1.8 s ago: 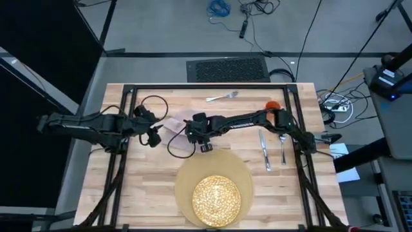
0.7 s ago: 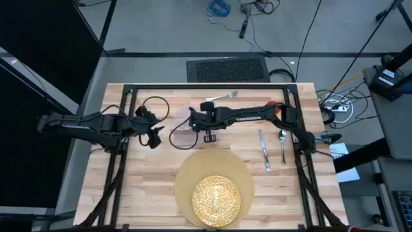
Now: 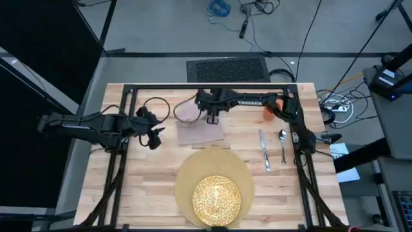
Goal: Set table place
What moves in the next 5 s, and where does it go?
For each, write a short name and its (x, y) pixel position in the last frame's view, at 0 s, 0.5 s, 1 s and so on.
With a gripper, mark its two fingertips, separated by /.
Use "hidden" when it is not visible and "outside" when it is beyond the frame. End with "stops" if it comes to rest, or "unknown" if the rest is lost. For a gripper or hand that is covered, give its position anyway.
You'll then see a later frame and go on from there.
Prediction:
pale pink cloth napkin: (199, 125) (199, 124) (199, 124) (199, 124) (199, 124) (199, 124) (198, 125) (197, 128) (196, 129) (193, 130) (188, 131)
left gripper: (165, 128)/(162, 122) (167, 135)/(164, 128) (176, 133)/(173, 126) (180, 135)/(177, 128) (183, 136)/(181, 129) (184, 137)/(182, 130) (183, 137)/(181, 133) (181, 140)/(180, 137) (180, 141)/(179, 138) (177, 144)/(177, 141) (173, 145)/(173, 141)
right gripper: (200, 105)/(201, 102) (204, 101)/(205, 93) (211, 98)/(212, 91) (210, 105)/(211, 98) (209, 113)/(210, 106) (205, 119)/(206, 111) (203, 115)/(203, 111) (201, 113)/(202, 110) (201, 112)/(202, 110) (200, 113)/(201, 110) (197, 113)/(199, 110)

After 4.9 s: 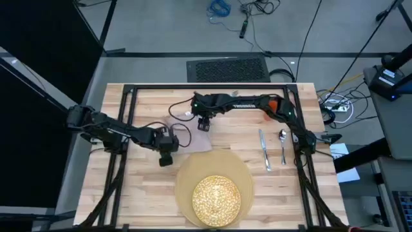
pale pink cloth napkin: (189, 131) (187, 131) (185, 130) (182, 131) (176, 134) (170, 136) stops
left gripper: (173, 145)/(172, 141) (177, 143)/(176, 139) (182, 141)/(180, 138) (181, 142)/(179, 139) (172, 143)/(171, 139) (169, 135)/(170, 128) (173, 131)/(174, 124) (177, 131)/(179, 124) (182, 132)/(185, 126) (180, 136)/(184, 130) (179, 134)/(182, 129)
right gripper: (196, 115)/(197, 111) (203, 109)/(205, 104) (211, 102)/(213, 96) (217, 98)/(219, 91) (218, 101)/(220, 93) (222, 101)/(224, 94) (232, 96)/(233, 89) (234, 95)/(235, 88) stops

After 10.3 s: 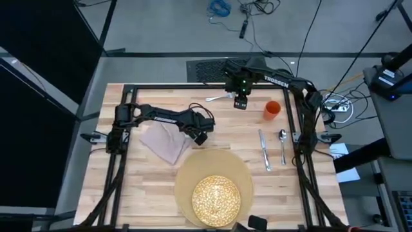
pale pink cloth napkin: (170, 135) (171, 135) (172, 135) (174, 135) (181, 134) stops
left gripper: (180, 131)/(182, 129) (181, 131)/(183, 128) (183, 130)/(184, 128) (185, 130)/(187, 128) (193, 133)/(195, 131) stops

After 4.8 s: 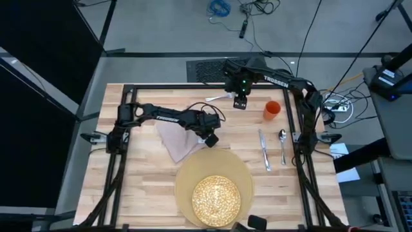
left gripper: (195, 134)/(197, 131) (196, 135)/(197, 132) (196, 135)/(198, 132) (196, 135)/(198, 132) (196, 135)/(198, 132) (196, 135)/(198, 132) (198, 138)/(200, 136) (201, 140)/(203, 137) (202, 136)/(205, 132) (189, 133)/(193, 128) (173, 133)/(178, 128)
right gripper: (235, 93)/(236, 86) (235, 93)/(236, 86) (235, 93)/(236, 86) (235, 93)/(236, 86) (235, 93)/(236, 86) (235, 93)/(236, 86) (234, 93)/(236, 86) (234, 93)/(236, 86) (234, 93)/(235, 86) (231, 95)/(233, 88) (222, 108)/(223, 101)

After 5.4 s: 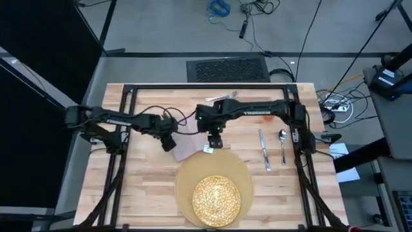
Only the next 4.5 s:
left gripper: (171, 133)/(175, 128) (173, 133)/(175, 131) (174, 138)/(176, 135) (174, 137)/(176, 134) (171, 130)/(175, 124) (173, 128)/(176, 125) (175, 132)/(177, 130) (174, 139)/(175, 135) (172, 145)/(174, 139) (170, 151)/(172, 144)
right gripper: (207, 131)/(207, 124) (205, 130)/(205, 127) (204, 122)/(205, 120) (203, 118)/(204, 114) (202, 120)/(203, 113) (205, 125)/(205, 121) (205, 121)/(205, 118) (206, 126)/(206, 123) (207, 135)/(207, 129) (208, 143)/(207, 136)

